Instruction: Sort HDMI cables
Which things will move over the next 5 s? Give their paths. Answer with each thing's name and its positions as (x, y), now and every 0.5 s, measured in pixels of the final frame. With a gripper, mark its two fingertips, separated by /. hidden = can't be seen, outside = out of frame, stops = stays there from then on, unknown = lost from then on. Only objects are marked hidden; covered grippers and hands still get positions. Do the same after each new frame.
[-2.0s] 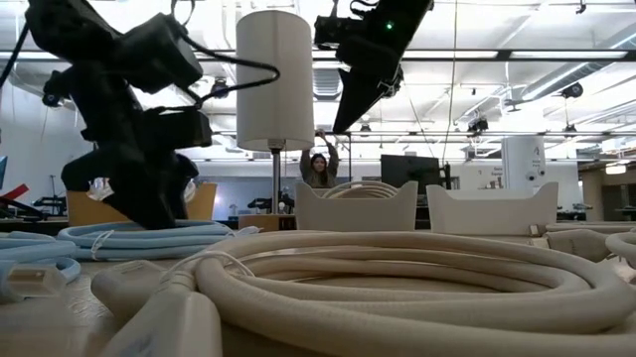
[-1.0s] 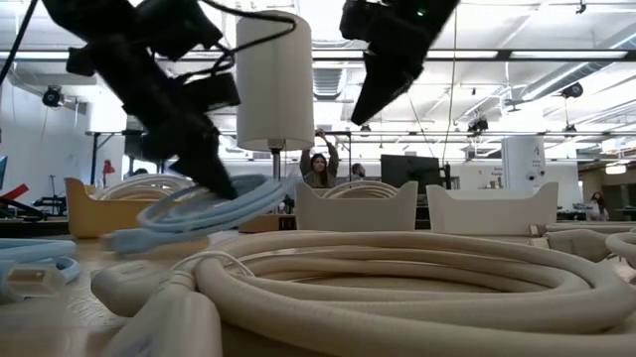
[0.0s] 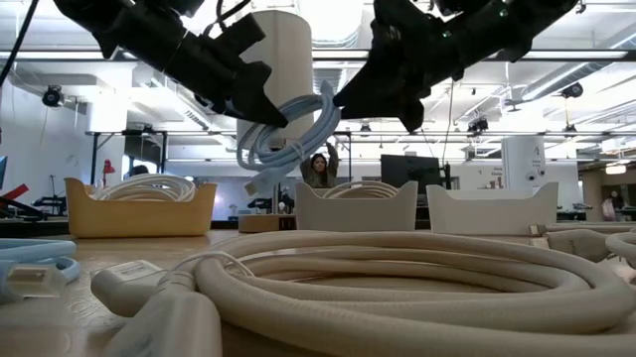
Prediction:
light blue coiled HDMI cable: (289, 136) (297, 125) (305, 122) (309, 126) (346, 134) (387, 143) (423, 152) (459, 161) (477, 182) (477, 196) (478, 204)
robot's left gripper: (282, 123)/(283, 124) (288, 110)/(290, 110) (291, 108)/(293, 108) (290, 110)/(292, 110) (286, 113)/(294, 113) (284, 116)/(293, 116) (283, 117)/(292, 118) (282, 119)/(291, 120) (279, 126)/(286, 127) stops
robot's right gripper: (334, 105)/(339, 115) (328, 91)/(333, 103) (328, 92)/(332, 101) (330, 98)/(332, 101) (346, 95)/(347, 98) (429, 79)/(430, 82) (477, 88)/(478, 88) (473, 121)/(473, 121) (473, 156)/(473, 157) (478, 173)/(477, 174) (479, 172)/(477, 173)

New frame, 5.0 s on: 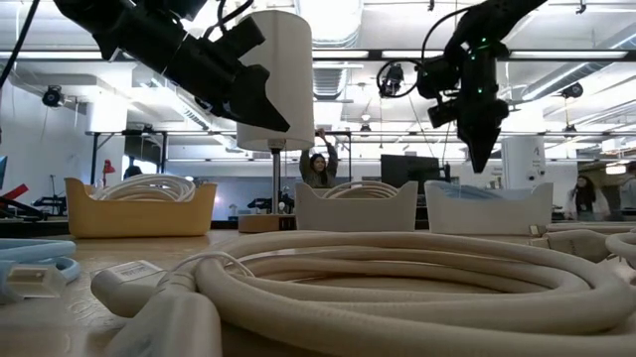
beige coiled HDMI cable: (592, 235) (592, 235) (592, 235) (592, 235) (597, 232) (590, 235) (575, 225) (559, 216) (508, 181) (403, 110) (364, 139)
robot's right gripper: (479, 172)/(477, 173) (471, 142)/(472, 145) (501, 134)/(502, 140) (590, 212)/(599, 212) (575, 234)/(584, 233) (565, 216)/(576, 215) (568, 239)/(578, 237) (566, 246)/(570, 245) (469, 159)/(471, 162) (377, 86)/(379, 88) (331, 125)/(335, 126)

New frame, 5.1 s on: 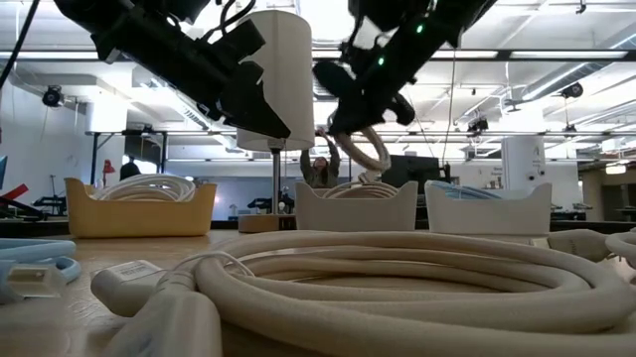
beige coiled HDMI cable: (360, 150) (361, 169) (363, 188) (364, 196) stops
beige coiled HDMI cable: (624, 252) (624, 252) (624, 252) (624, 252) (624, 252) (624, 252) (624, 252) (624, 252) (623, 245) (614, 236) (553, 188)
robot's right gripper: (332, 135)/(335, 136) (335, 169)/(339, 170) (333, 171)/(340, 172) (323, 160)/(336, 164) (332, 136)/(342, 144) (387, 137)/(389, 152) (613, 137)/(597, 160) outside outside outside (601, 165)/(601, 165)

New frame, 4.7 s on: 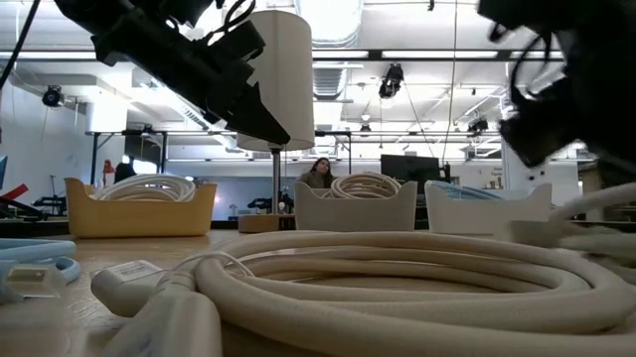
beige coiled HDMI cable: (608, 233) (517, 159) (363, 127) (361, 144) (360, 162) (359, 179) (358, 187) (358, 188) (358, 188) stops
robot's right gripper: outside (509, 137)/(509, 137) (390, 105)/(390, 105) (376, 139)/(377, 139) (377, 144)/(378, 144) (380, 177)/(380, 177) (376, 178)/(380, 176) (363, 163)/(371, 160) (351, 167)/(353, 166) (342, 180)/(342, 180) (339, 200)/(339, 200)

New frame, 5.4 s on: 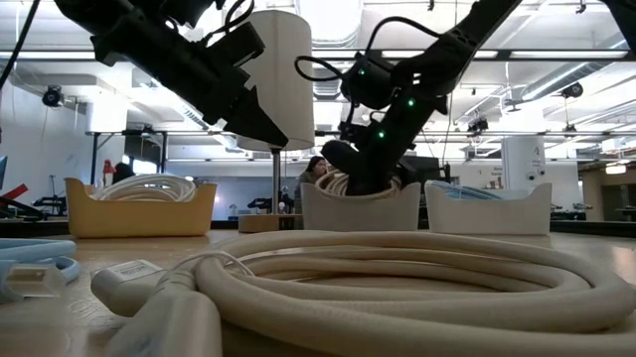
robot's left gripper: (282, 141)/(285, 143) (281, 141)/(285, 143) (280, 143)/(284, 144) (282, 144)/(286, 143) (283, 141)/(288, 140) (286, 140)/(290, 138) (285, 141)/(288, 140) (285, 143)/(288, 141) (227, 166)/(209, 156) (143, 196)/(113, 187) (142, 201)/(113, 192)
robot's right gripper: (347, 209)/(347, 209) (330, 184)/(330, 184) (350, 108)/(350, 108) (396, 99)/(396, 99) (383, 95)/(383, 95) (329, 91)/(329, 91) (338, 159)/(338, 159) (365, 157)/(365, 157) (449, 168)/(449, 168) (443, 151)/(443, 151) (442, 140)/(442, 140)

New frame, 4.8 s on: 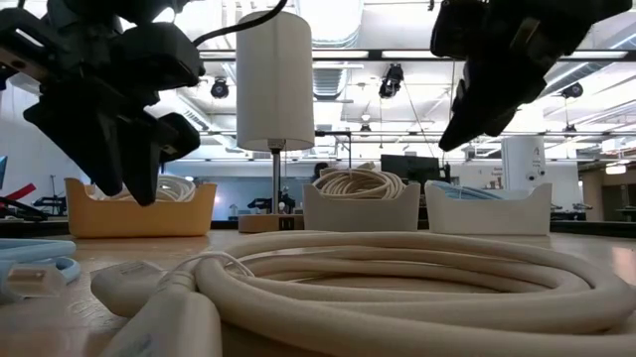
robot's left gripper: (142, 200)/(114, 191) (142, 201)/(113, 192) (141, 201)/(112, 193) (142, 201)/(113, 192) (142, 201)/(114, 192) (169, 197)/(134, 202) (211, 167)/(190, 159) (63, 205)/(10, 186) (72, 218)/(22, 208) (54, 224)/(1, 212) (31, 274)/outside
robot's right gripper: (444, 146)/(444, 146) (425, 122)/(425, 122) (393, 118)/(393, 118) (395, 117)/(393, 124) (400, 119)/(396, 130) (399, 117)/(395, 128) (399, 119)/(396, 129) (399, 121)/(397, 130) stops

